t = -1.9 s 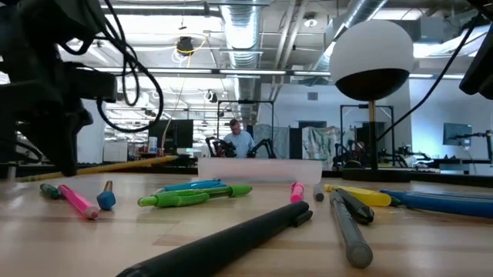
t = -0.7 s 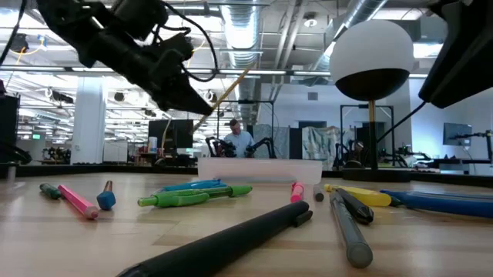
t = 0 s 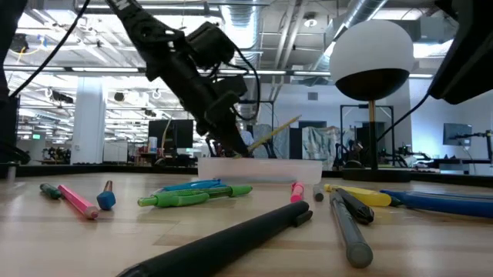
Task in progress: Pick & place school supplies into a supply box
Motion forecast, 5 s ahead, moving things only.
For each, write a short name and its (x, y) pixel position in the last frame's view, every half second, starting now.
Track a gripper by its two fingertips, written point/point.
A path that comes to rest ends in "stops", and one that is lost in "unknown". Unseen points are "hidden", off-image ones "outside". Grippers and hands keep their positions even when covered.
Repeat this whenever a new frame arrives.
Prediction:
yellow pencil: (268, 136) (256, 144) hidden hidden hidden hidden hidden hidden hidden hidden hidden
yellow marker: (359, 195) (359, 195) (359, 195) (359, 195) (359, 195) (359, 195) (359, 195) (359, 195) (359, 195) (359, 195) (346, 195)
dark green crayon: (387, 199) (387, 199) (387, 199) (387, 199) (387, 199) (387, 199) (387, 199) (387, 199) (387, 199) (385, 199) (374, 200)
robot's left gripper: (245, 153)/(245, 153) (234, 155)/(234, 155) (231, 155)/(234, 156) (224, 143)/(226, 144) (178, 109)/(175, 112) (164, 104)/(159, 108) stops
robot's right gripper: (446, 101)/(434, 97) (447, 101)/(435, 97) (447, 101)/(435, 97) (422, 111)/(418, 110) (433, 148)/(434, 149) (461, 190)/(464, 188) (465, 194)/(467, 192) (476, 197)/(476, 193) (464, 199)/(468, 192) (475, 224)/(477, 216) (486, 237)/(486, 229)

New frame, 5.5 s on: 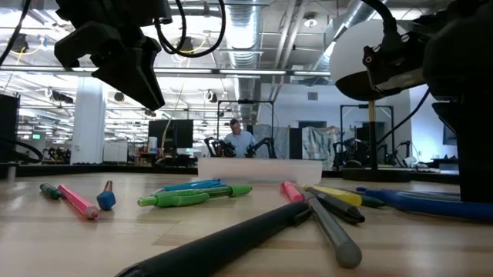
dark blue pen: (439, 205) (437, 179) (389, 166) (330, 156) (281, 148) (273, 152) (276, 154) hidden hidden hidden hidden
robot's left gripper: (162, 105)/(157, 109) (162, 105)/(157, 109) (141, 118)/(135, 123) (112, 135)/(107, 141) (110, 135)/(104, 141) (110, 136)/(104, 141) (110, 136)/(104, 141) (102, 141)/(94, 146) (71, 150)/(52, 151) (54, 192)/(30, 198) (62, 192)/(38, 199)
robot's right gripper: (474, 232)/(474, 227) (454, 190)/(455, 186) (378, 146)/(377, 142) (328, 143)/(326, 139) (299, 149)/(298, 145) (291, 153)/(289, 150) (292, 155)/(290, 151) (294, 150)/(291, 144) (292, 88)/(288, 86) (329, 8)/(319, 11) outside

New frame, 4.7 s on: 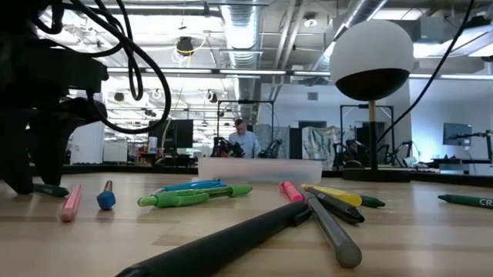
dark green crayon: (49, 190) (50, 190) (52, 190) (52, 189) (51, 189) (51, 189) (61, 174) (151, 126) (217, 102) (234, 117) (236, 132)
pink colored pencil: (72, 203) (72, 203) (72, 203) (61, 204) stops
robot's left gripper: (55, 193)/(31, 199) (65, 194)/(42, 199) (66, 200)/(47, 204) (63, 201)/(53, 204) (59, 202)/(52, 204) (61, 200)/(54, 201) (69, 180)/(65, 181) (157, 127)/(155, 128) (229, 91)/(229, 91) (241, 100)/(241, 100) (239, 129)/(240, 129)
robot's right gripper: outside (425, 12)/(409, 18) outside/(486, 110) outside/(484, 118) outside/(484, 118) outside/(484, 118) (490, 113)/(479, 114) stops

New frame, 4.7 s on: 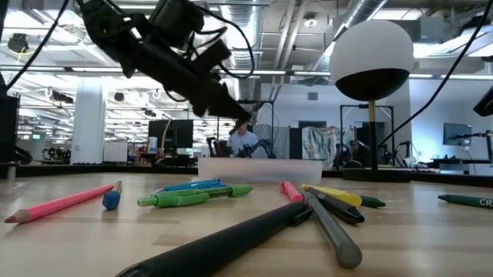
dark green crayon: (241, 123) (233, 137) hidden hidden hidden hidden hidden hidden hidden hidden hidden
dark green crayon: (475, 202) (475, 202) (475, 202) (475, 202) (475, 202) (480, 202) (481, 202) (482, 202) (482, 202) (451, 185) (420, 167)
robot's left gripper: (248, 117)/(249, 117) (238, 133)/(239, 134) (237, 130)/(239, 134) (206, 105)/(204, 106) (173, 113)/(167, 113) (163, 111)/(156, 110) stops
robot's right gripper: (490, 113)/(479, 114) (491, 113)/(479, 114) (460, 105)/(455, 107) (458, 166)/(464, 166) (459, 163)/(465, 166) outside outside outside outside (476, 199)/(476, 199) (427, 179)/(427, 179)

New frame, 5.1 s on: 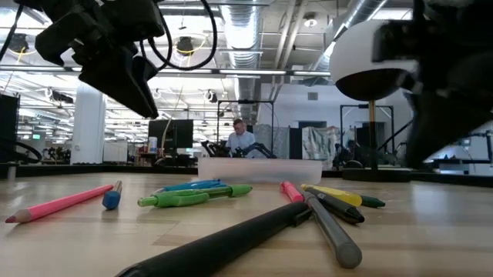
dark green crayon: (414, 164) (306, 127) (279, 134) hidden hidden hidden hidden hidden hidden hidden hidden
pink colored pencil: (59, 204) (59, 204) (59, 204) (59, 204) (59, 204) (59, 204) (60, 204) (61, 204) (62, 204) (62, 204) (81, 202)
robot's left gripper: (157, 117)/(150, 116) (140, 125)/(134, 124) (137, 122)/(130, 121) (138, 121)/(131, 121) (135, 130)/(122, 131) (142, 118)/(119, 118) (155, 189)/(125, 195) (157, 173)/(127, 177) (131, 189)/(102, 192) (131, 218)/(103, 222) (133, 222)/(117, 225)
robot's right gripper: (407, 166)/(407, 165) (306, 125)/(306, 125) (287, 140)/(287, 140) (284, 143)/(287, 141) (283, 138)/(284, 135) (304, 123)/(301, 120) (349, 111)/(344, 107) (371, 98)/(366, 94) (381, 117)/(377, 112) (381, 122)/(377, 117) (381, 123)/(377, 119)

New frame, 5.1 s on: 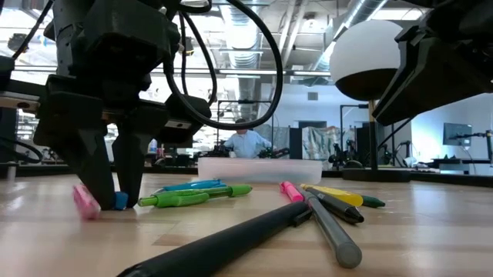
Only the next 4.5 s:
orange pencil with blue eraser: (107, 195) (104, 194) (148, 168) (176, 157) (208, 142) (235, 133) (250, 134) (250, 145) (246, 152) hidden
translucent plastic supply box: (260, 170) (260, 170) (260, 170) (260, 170) (260, 170) (260, 170) (259, 170) (249, 170) (236, 171) (236, 171)
robot's left gripper: (132, 222)/(118, 225) (139, 217)/(125, 219) (194, 164)/(187, 167) (221, 148)/(219, 149) (256, 123)/(256, 124) (288, 80)/(289, 79) (288, 113)/(288, 112) (280, 132)/(280, 132) (281, 140)/(282, 138) (272, 126)/(273, 123)
robot's right gripper: (381, 123)/(377, 119) (381, 123)/(376, 118) (381, 123)/(377, 118) (381, 123)/(377, 118) (381, 123)/(377, 118) (384, 131)/(379, 126) (390, 147)/(385, 141) stops

